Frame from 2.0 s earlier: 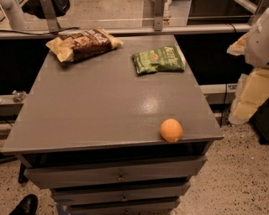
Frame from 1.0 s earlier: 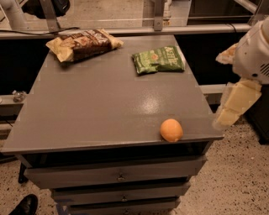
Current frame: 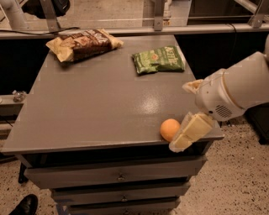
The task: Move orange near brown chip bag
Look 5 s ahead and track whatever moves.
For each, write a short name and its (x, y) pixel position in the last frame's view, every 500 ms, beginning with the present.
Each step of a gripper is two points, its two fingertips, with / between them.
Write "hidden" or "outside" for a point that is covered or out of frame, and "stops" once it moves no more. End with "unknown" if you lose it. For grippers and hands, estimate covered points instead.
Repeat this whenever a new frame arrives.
orange: (171, 130) (171, 130) (171, 130) (172, 128) (175, 121) (178, 113) (183, 100) (161, 88) (137, 76) (124, 62) (115, 55)
robot gripper: (173, 148)/(183, 87) (170, 156)/(183, 97) (167, 157)/(181, 106) (167, 151)/(180, 110) (170, 139)/(180, 110) (174, 126)/(182, 105) (179, 113)/(187, 93) (157, 101)/(167, 82) (133, 86)/(142, 70) (120, 72)/(128, 57) (110, 65)/(119, 50)

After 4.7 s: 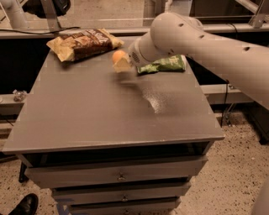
orange: (120, 58) (113, 54) (106, 50) (101, 48) (102, 47) (106, 47) (113, 49) (119, 50) stops
robot gripper: (115, 68)/(124, 53) (108, 63)/(117, 49) (101, 59)/(110, 45) (96, 56)/(106, 42) (97, 55)/(105, 41) (97, 56)/(105, 38) (94, 59)/(103, 34) (93, 61)/(102, 31) (98, 60)/(107, 33) (106, 59)/(118, 34) (117, 61)/(135, 34)

